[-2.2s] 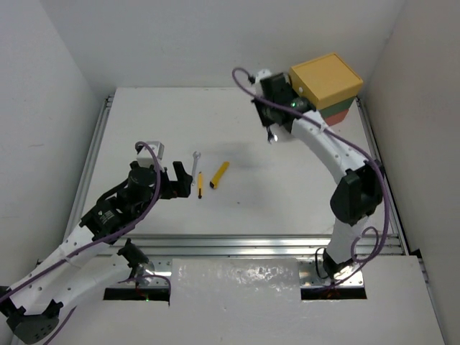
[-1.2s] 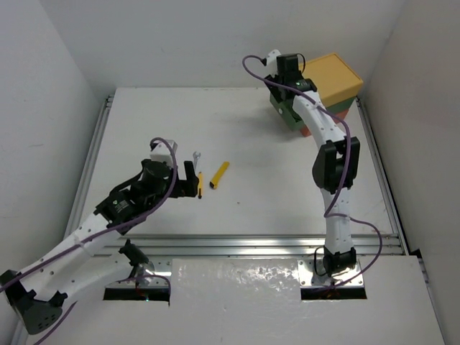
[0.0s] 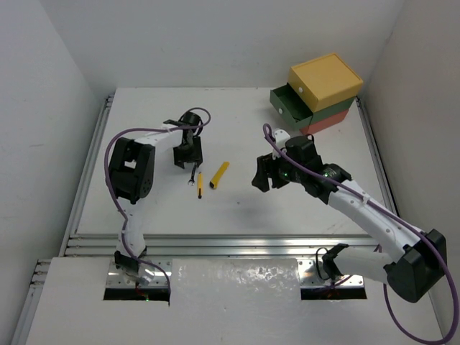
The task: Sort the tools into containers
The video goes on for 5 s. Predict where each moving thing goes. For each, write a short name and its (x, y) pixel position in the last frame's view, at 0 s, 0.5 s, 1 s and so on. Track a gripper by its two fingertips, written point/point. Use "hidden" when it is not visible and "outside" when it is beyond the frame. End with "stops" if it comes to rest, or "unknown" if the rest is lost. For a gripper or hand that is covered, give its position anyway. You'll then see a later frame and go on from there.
small silver wrench: (194, 168) (190, 170) (191, 169) (208, 155) (242, 133) (276, 111) (294, 105) hidden hidden hidden hidden
green drawer: (299, 105) (299, 105) (299, 105) (299, 105) (299, 105) (299, 105) (298, 105) (299, 105) (306, 102) (319, 98) (321, 98)
left gripper: (199, 165)/(182, 168) (192, 168)/(188, 168) (193, 166)/(190, 168) (192, 159)/(193, 166) (187, 156)/(191, 170) (182, 154)/(188, 173) (179, 152)/(187, 175) (179, 153)/(188, 175) (179, 153)/(189, 175) (181, 154)/(191, 175) (182, 155)/(193, 176)
right gripper: (254, 183)/(264, 191) (246, 190)/(260, 197) (225, 194)/(242, 200) (219, 180)/(234, 183) (248, 149)/(259, 150) (276, 118)/(283, 117) (291, 105)/(298, 103) (280, 110)/(293, 107) (270, 120)/(284, 117) (286, 117)/(298, 112) (284, 114)/(298, 113)

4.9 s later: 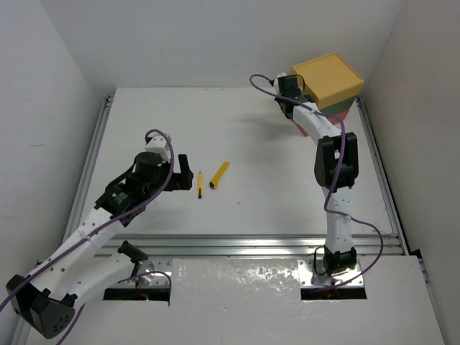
red drawer: (316, 111) (316, 111) (316, 111) (316, 111) (317, 111) (318, 111) (318, 111) (309, 117) (305, 120) stops
left gripper: (182, 155)/(193, 175) (183, 156)/(195, 176) (183, 156)/(195, 176) (184, 157)/(196, 177) (185, 157)/(197, 178) (185, 158)/(198, 178) (185, 158)/(198, 178) (184, 159)/(198, 178) (183, 160)/(197, 178) (166, 155)/(179, 173) (163, 156)/(178, 173)
right gripper: (289, 119)/(300, 113) (270, 100)/(289, 115) (271, 99)/(293, 110) (276, 103)/(296, 113) (290, 112)/(297, 114) (296, 113)/(298, 116) (297, 115)/(299, 118) (290, 121)/(291, 125) (268, 116)/(279, 129) (220, 155)/(237, 154) (211, 171)/(233, 173)

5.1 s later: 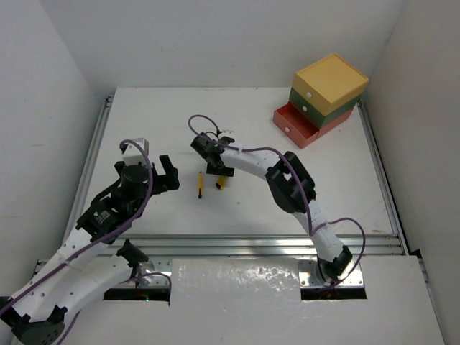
wide yellow utility knife: (224, 175) (233, 178) (282, 127) hidden hidden (295, 123) (295, 123) (295, 123) hidden hidden (296, 121)
slim yellow utility knife: (200, 185) (200, 185) (200, 185) (200, 185) (200, 185) (200, 185) (204, 185) (225, 180) hidden hidden hidden
left gripper: (163, 156)/(178, 173) (164, 156)/(179, 173) (167, 156)/(181, 173) (171, 155)/(183, 173) (150, 158)/(168, 170) (114, 162)/(142, 163) (123, 159)/(149, 163) (125, 160)/(151, 164) (131, 159)/(155, 164) (136, 157)/(159, 164) (137, 157)/(161, 165)
right gripper: (209, 173)/(232, 176) (229, 178)/(238, 178) (278, 130)/(285, 127) (281, 121)/(294, 111) (240, 137)/(261, 120) (182, 183)/(199, 179) (198, 189)/(210, 186) (222, 184)/(229, 181) (268, 146)/(274, 144) (286, 126)/(292, 124) (282, 128)/(286, 126)

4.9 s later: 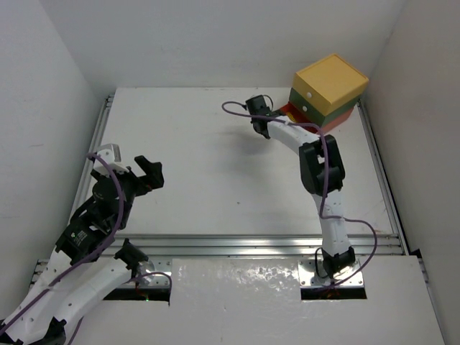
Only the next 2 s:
red drawer: (307, 119) (317, 114) (321, 112) stops
left gripper: (137, 157)/(161, 165) (137, 157)/(161, 165) (134, 158)/(158, 164) (126, 154)/(147, 161) (125, 153)/(143, 160)
right gripper: (280, 129)/(284, 127) (292, 124)/(296, 122) (297, 132)/(303, 130) (293, 171)/(308, 171) (305, 204)/(323, 207)

